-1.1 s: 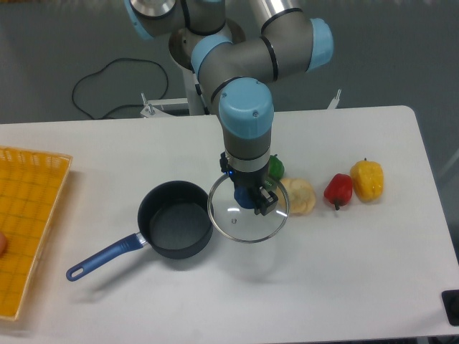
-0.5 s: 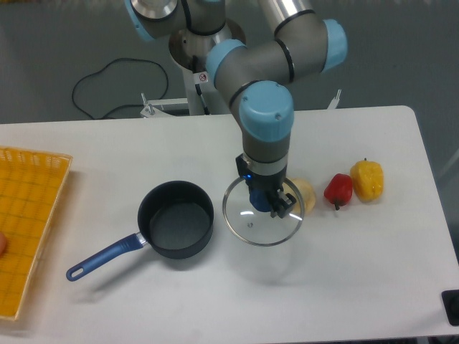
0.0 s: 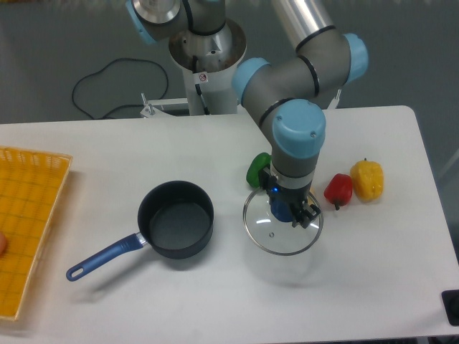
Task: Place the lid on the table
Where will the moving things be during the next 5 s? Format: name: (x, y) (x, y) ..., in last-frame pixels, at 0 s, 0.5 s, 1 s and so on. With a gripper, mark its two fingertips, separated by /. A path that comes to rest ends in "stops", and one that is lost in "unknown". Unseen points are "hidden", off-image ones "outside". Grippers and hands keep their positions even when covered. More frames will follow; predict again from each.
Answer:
glass lid with blue knob: (283, 220) (285, 233) (286, 244) (284, 250) (282, 254) stops
gripper: (290, 219)/(279, 208) (294, 234)/(283, 223) (294, 245)/(283, 234) (292, 251)/(281, 240) (289, 255)/(278, 244) (288, 256)/(277, 244) (288, 256)/(277, 245) (288, 257)/(277, 246) (289, 259)/(276, 245) (290, 260)/(276, 245) (293, 262)/(273, 242)

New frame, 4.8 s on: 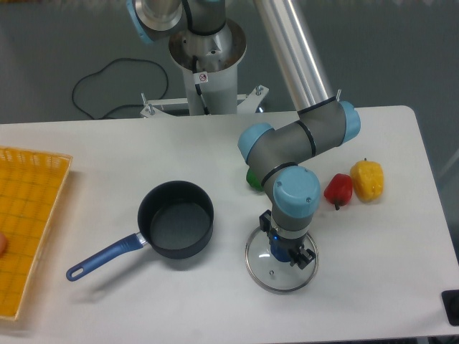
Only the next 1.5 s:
gripper: (291, 261)/(275, 245) (297, 266)/(272, 241) (306, 249)/(278, 223) (327, 224)/(295, 201)

